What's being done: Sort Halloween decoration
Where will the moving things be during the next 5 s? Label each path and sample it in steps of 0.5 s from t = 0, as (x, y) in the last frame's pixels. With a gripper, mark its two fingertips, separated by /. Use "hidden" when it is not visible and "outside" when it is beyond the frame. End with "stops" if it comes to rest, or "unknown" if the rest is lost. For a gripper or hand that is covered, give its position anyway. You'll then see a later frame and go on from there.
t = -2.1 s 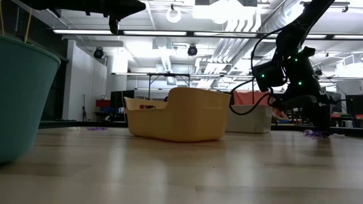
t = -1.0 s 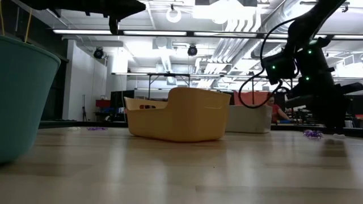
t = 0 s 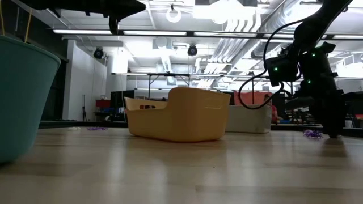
purple toy spider: (315, 135) (315, 135) (315, 135) (303, 135) (299, 135) stops
purple toy spider: (313, 134) (313, 134) (313, 134) (300, 134) (297, 134) stops
robot's left gripper: (145, 8)/(145, 8) (145, 8)/(145, 8) (145, 8)/(145, 8) (145, 8)/(145, 8) (145, 5)/(145, 5) outside stops
robot's right gripper: (339, 141)/(340, 140) (339, 141)/(339, 141) (339, 141)/(339, 141) (293, 117)/(293, 117) (215, 25)/(215, 25) (200, 0)/(200, 1) outside (168, 28)/(168, 28) (179, 103)/(179, 103) (176, 118)/(176, 118) (179, 118)/(174, 118)

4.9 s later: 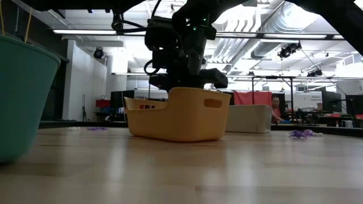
robot's left gripper: outside outside outside (147, 1)/(147, 1) (148, 4)/(148, 4) (151, 3)/(151, 3) outside (148, 31)/(148, 31) (86, 97)/(89, 97) (70, 119)/(67, 119) (74, 122)/(70, 122)
robot's right gripper: (178, 118)/(175, 118) (185, 101)/(177, 102) (213, 71)/(213, 71) (247, 69)/(247, 69) outside outside outside outside (213, 6)/(213, 6) stops

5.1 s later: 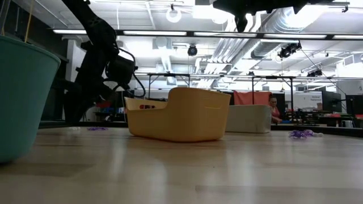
small white decoration: (73, 129) (73, 129) (73, 129) (73, 129) (73, 129) (73, 129) (73, 129) (73, 129) (73, 129) (72, 129) (90, 126)
robot's left gripper: (74, 122)/(70, 122) (75, 123)/(69, 121) (71, 127)/(64, 126) (75, 121)/(69, 120) (83, 124)/(78, 123) (72, 130)/(68, 129) (72, 131)/(68, 131) (71, 132)/(67, 133) (70, 132)/(70, 132) (70, 132)/(70, 132) (84, 127)/(84, 127)

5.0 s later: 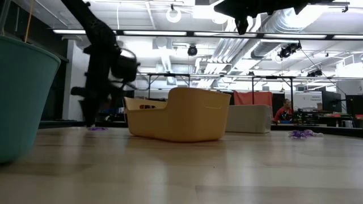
purple toy spider: (299, 135) (299, 135) (299, 135) (299, 135) (299, 135) (299, 135) (299, 135) (299, 135) (299, 135) (301, 135) (293, 127)
purple toy spider: (297, 134) (297, 134) (297, 134) (297, 134) (297, 134) (297, 134) (297, 134) (297, 134) (297, 134) (299, 134) (292, 125)
robot's left gripper: (88, 125)/(88, 125) (134, 96)/(134, 96) (178, 12)/(178, 12) (180, 1)/(180, 1) (175, 27)/(175, 27) (163, 59)/(163, 59) (156, 18)/(156, 18) (151, 22)/(151, 22) (151, 22)/(151, 22) (151, 23)/(151, 23) (149, 27)/(149, 27)
robot's right gripper: (214, 10)/(214, 10) (216, 17)/(216, 17) (216, 16)/(216, 16) (213, 1)/(213, 1) (213, 2)/(213, 2) (216, 20)/(216, 20) (226, 41)/(226, 41) (254, 74)/(255, 76) (290, 124)/(298, 125) (292, 133)/(303, 134) (293, 130)/(293, 130)

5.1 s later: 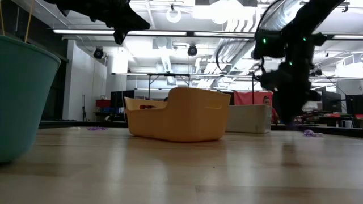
purple toy spider: (290, 125) (274, 107) (269, 137) stops
purple toy spider: (290, 123) (275, 105) (290, 135) (290, 135) (289, 134) (289, 133) hidden hidden hidden hidden hidden
robot's left gripper: (149, 27)/(149, 27) (149, 27)/(149, 27) (149, 27)/(149, 27) (149, 28)/(149, 28) (149, 28)/(149, 28) (149, 29)/(149, 29) (149, 29)/(149, 29) (149, 29)/(149, 29) (146, 33)/(146, 33) stops
robot's right gripper: (284, 123)/(285, 123) (268, 104)/(268, 104) (277, 113)/(285, 117) (290, 130)/(301, 132) (288, 136)/(297, 138) (265, 107)/(265, 107) (218, 12)/(218, 12) (217, 8)/(217, 8) outside outside outside

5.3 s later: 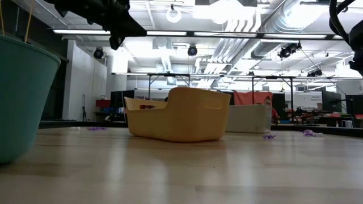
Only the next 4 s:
robot's left gripper: (146, 34)/(146, 34) (146, 34)/(146, 34) (150, 25)/(150, 25) outside outside outside (119, 81)/(124, 80) (88, 121)/(96, 122) (93, 129)/(102, 131)
robot's right gripper: outside outside (262, 10)/(266, 28) outside/(205, 1) outside outside (191, 4)/(191, 4) stops

